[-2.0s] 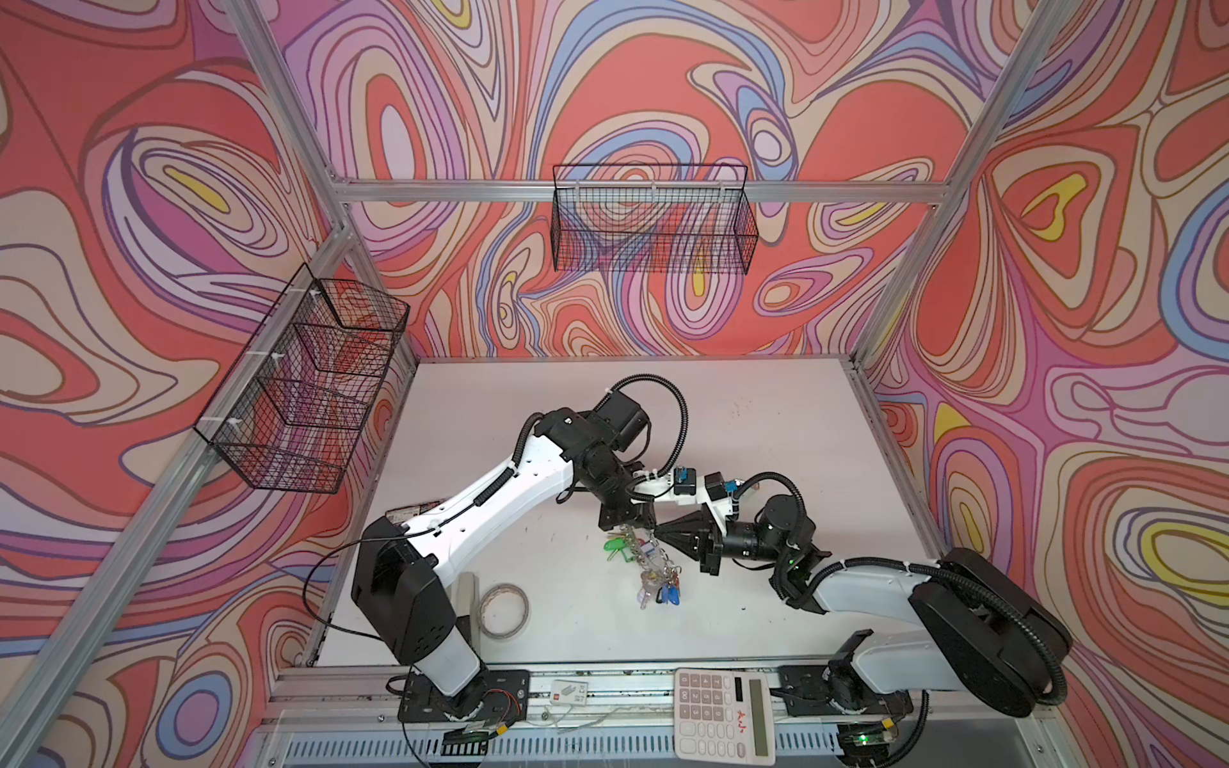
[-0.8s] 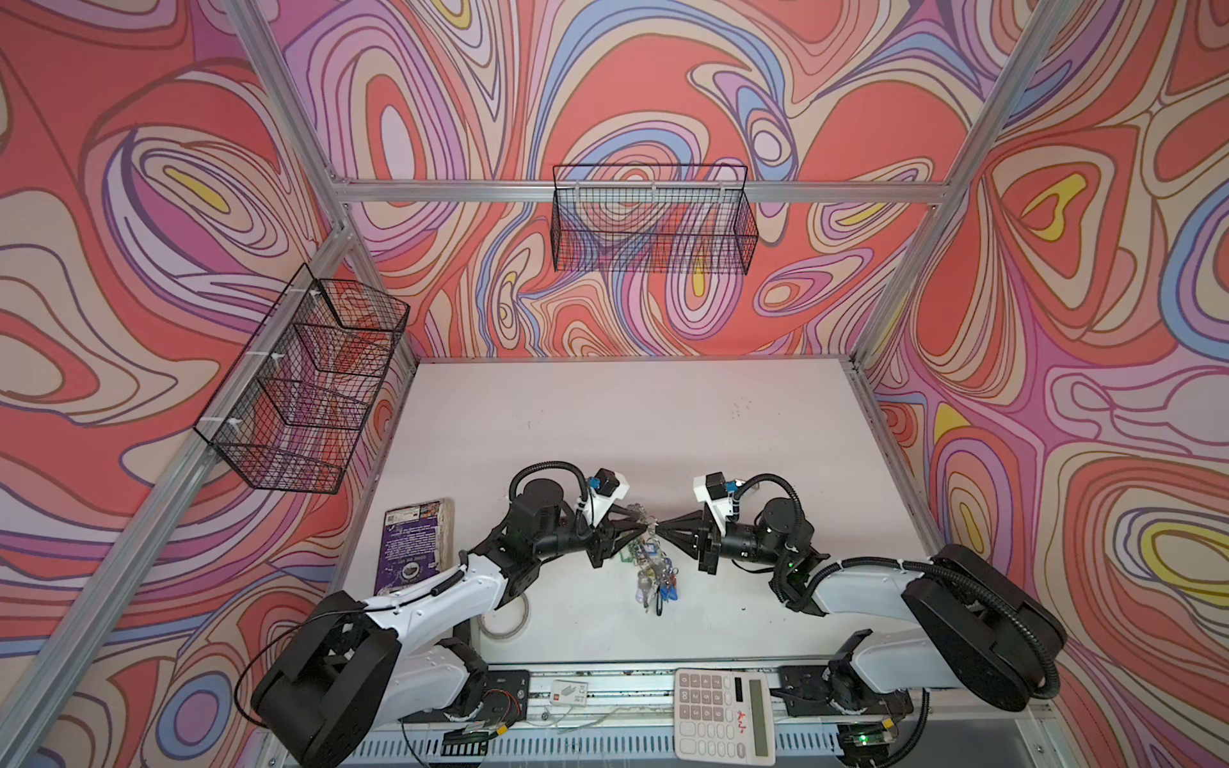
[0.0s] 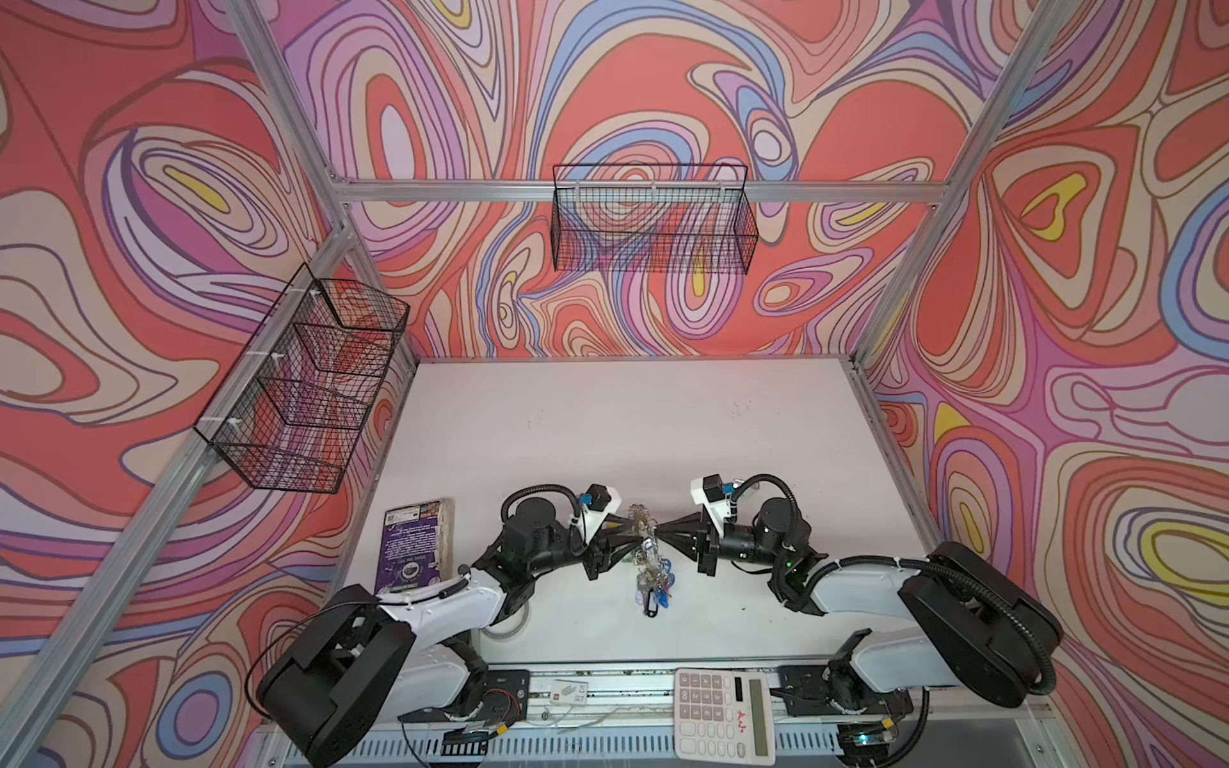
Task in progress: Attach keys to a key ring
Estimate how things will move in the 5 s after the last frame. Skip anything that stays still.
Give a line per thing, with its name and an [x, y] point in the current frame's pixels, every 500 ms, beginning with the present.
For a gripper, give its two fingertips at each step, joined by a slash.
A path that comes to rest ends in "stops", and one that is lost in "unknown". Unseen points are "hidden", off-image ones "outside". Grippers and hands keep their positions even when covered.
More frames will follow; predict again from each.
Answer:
robot's left gripper: [633, 525]/[641, 540] [634, 524]/[643, 545] [645, 528]/[650, 542] [649, 537]/[649, 538] [649, 537]/[649, 537] [651, 529]/[651, 529] [640, 511]/[640, 512] [634, 511]/[634, 511] [641, 508]/[641, 509] stops
robot's right gripper: [655, 531]/[655, 531] [655, 531]/[655, 531] [653, 534]/[653, 534] [653, 536]/[653, 536] [653, 535]/[653, 533] [676, 515]/[686, 493] [684, 511]/[696, 493] [675, 515]/[693, 487] [674, 501]/[690, 476] [658, 511]/[661, 495] [653, 506]/[653, 503]

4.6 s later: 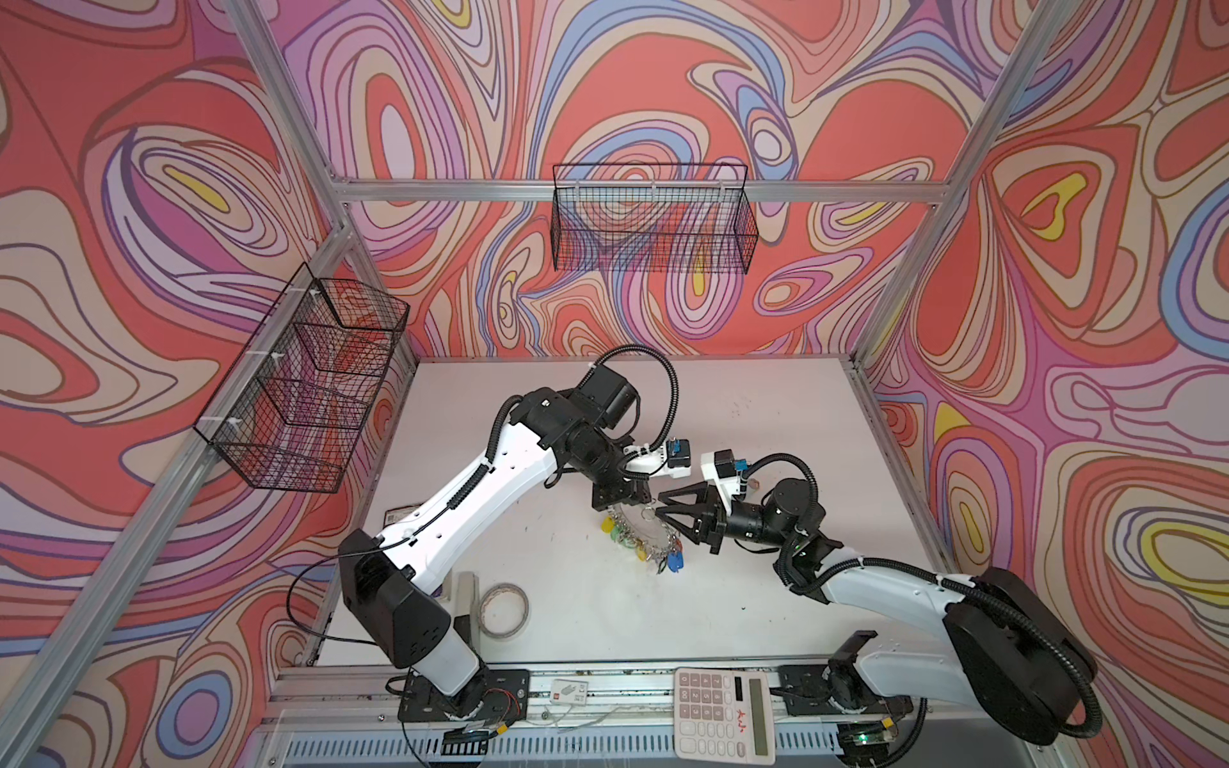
robot's left gripper: [649, 501]/[649, 501] [649, 503]/[649, 503] [648, 506]/[648, 506] [647, 506]/[647, 507] [645, 506]/[645, 506] [635, 490]/[638, 500] [625, 495]/[631, 507] stops

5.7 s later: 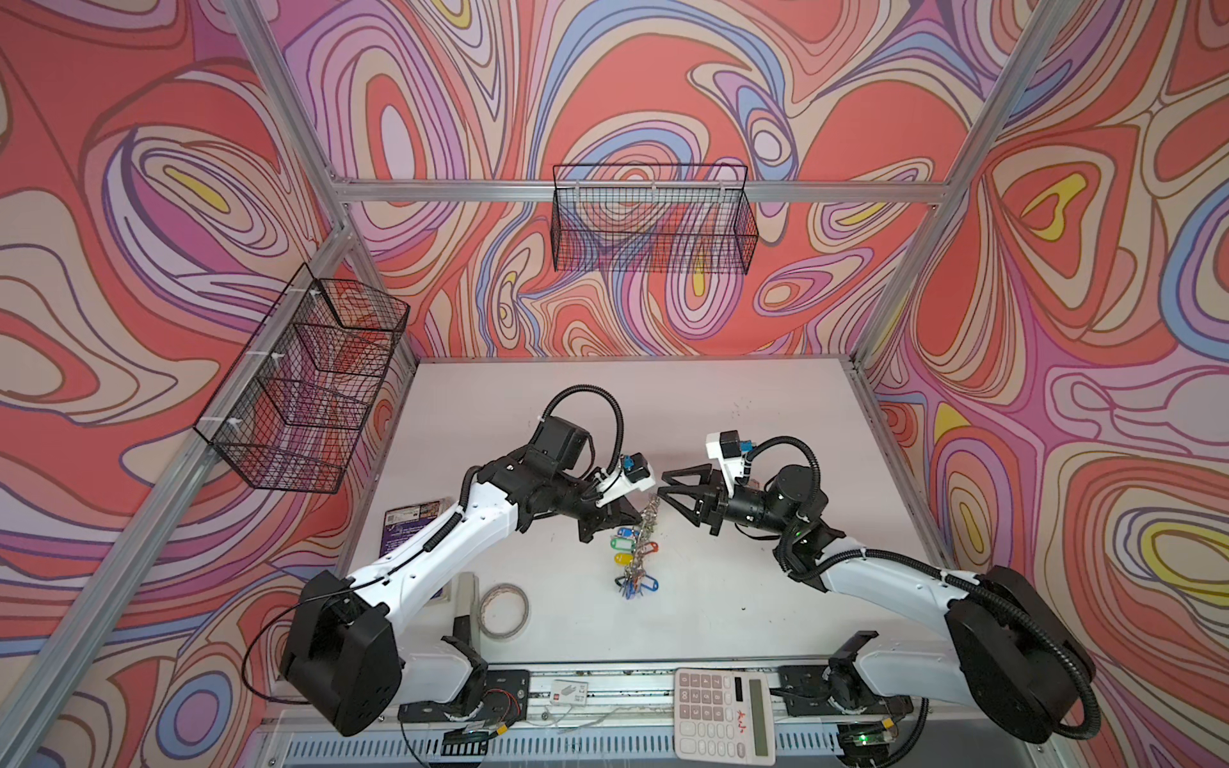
large key ring with colorful tagged keys: [638, 543] [648, 528] [662, 509] [665, 502] [662, 507] [666, 507] [666, 507] [666, 505] [670, 509] [662, 518] [653, 528]
robot's left gripper: [640, 520]/[640, 521] [651, 497]/[651, 497] [655, 474]/[655, 474] [657, 475]/[657, 475] [659, 473]/[659, 474] [663, 478]/[663, 478] [667, 472]/[667, 473] [668, 473]/[669, 474] [666, 476]/[666, 477] [656, 484]/[657, 485] [645, 471]/[650, 486]
robot's right gripper: [658, 491]/[662, 477] [667, 480]/[671, 468] [672, 470]/[672, 459] [669, 461]/[667, 456] [670, 463]/[667, 457] [669, 464]/[667, 458] [671, 468]/[669, 464] [670, 466]/[670, 466] [671, 469]/[671, 469] [671, 480]/[671, 480] [658, 499]/[658, 499]

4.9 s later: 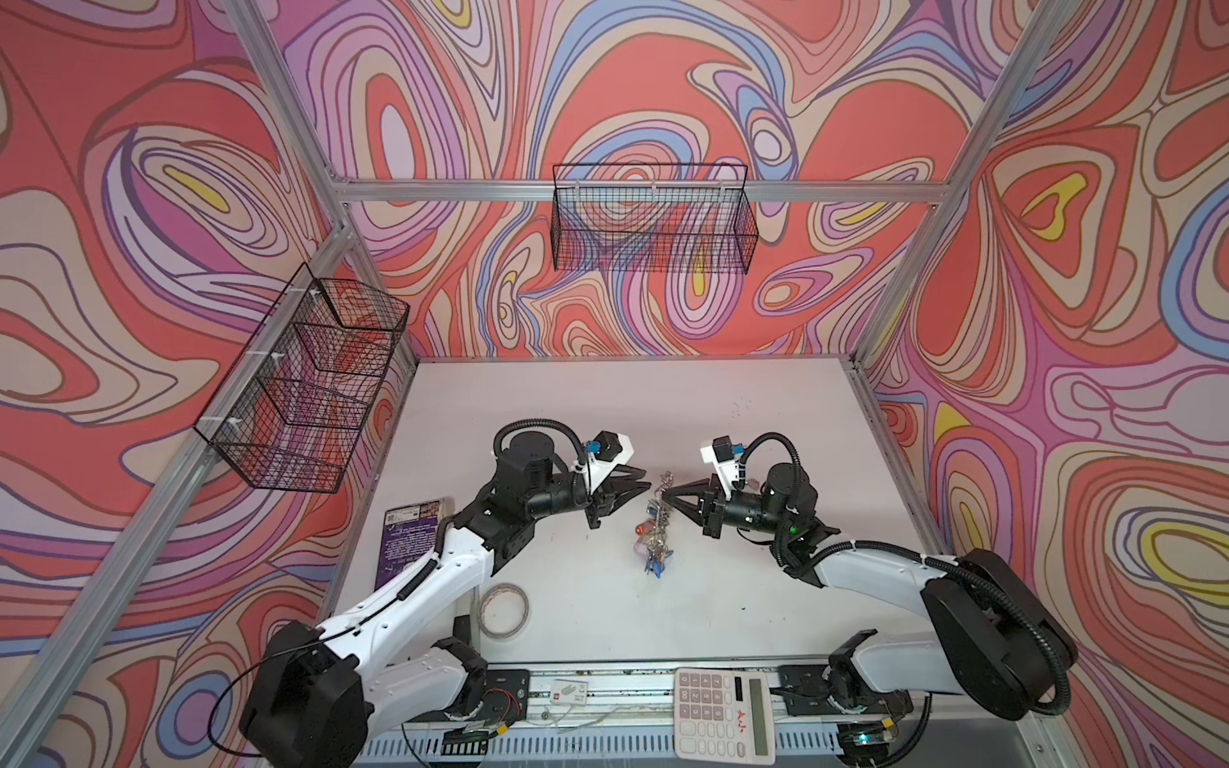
large key ring with colorful tagged keys: [655, 526] [645, 538] [639, 546] [638, 547] [638, 547] [638, 549] [639, 548] [645, 543] [654, 540] [664, 540] [669, 541]
robot's left gripper: [645, 476]/[650, 487] [638, 494]/[638, 510] [646, 494]/[644, 512] [649, 504]/[647, 517] [648, 507]/[646, 515] [647, 512]/[647, 512] [647, 518]/[647, 518] [646, 521]/[646, 522] [658, 509]/[658, 509] [676, 513]/[676, 513] [683, 515]/[683, 515]
robot's right gripper: [662, 495]/[662, 495] [654, 504]/[654, 503] [650, 509]/[650, 509] [650, 511]/[650, 511] [650, 512]/[650, 511] [650, 514]/[650, 514] [650, 516]/[653, 511] [672, 497]/[679, 485] [683, 500]/[690, 487] [684, 507]/[690, 498] [681, 507]/[684, 500]

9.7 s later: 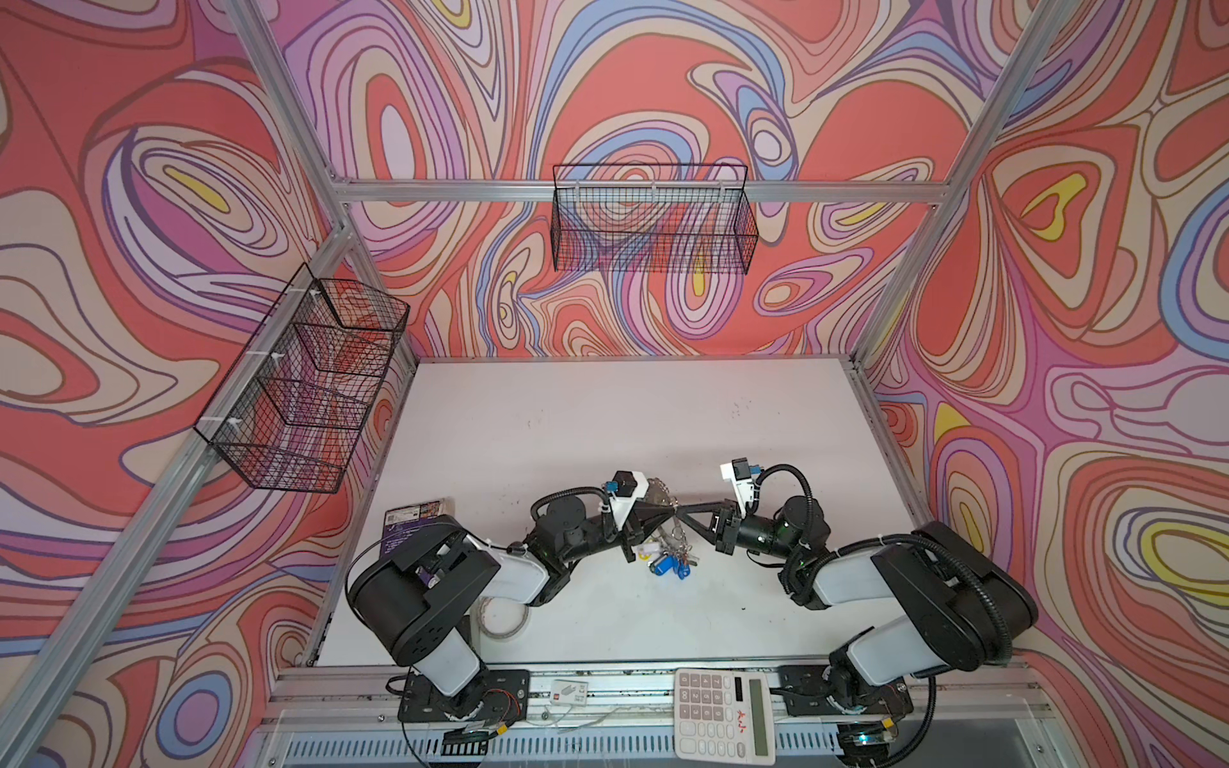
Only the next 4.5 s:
robot's left gripper: [672, 511]/[672, 511] [653, 497]/[659, 505] [642, 482]/[648, 500] [650, 504]/[649, 523] [657, 519]/[655, 531] [660, 527]/[658, 535] [658, 530]/[658, 530] [660, 528]/[660, 529] [661, 504]/[661, 504] [665, 486]/[665, 486]
robot's right gripper: [677, 512]/[677, 512] [677, 505]/[677, 505] [673, 512]/[673, 512] [663, 526]/[663, 526] [660, 531]/[660, 531] [660, 531]/[660, 531] [661, 532]/[661, 531] [677, 518]/[694, 492] [684, 495]/[706, 476] [678, 484]/[698, 468]

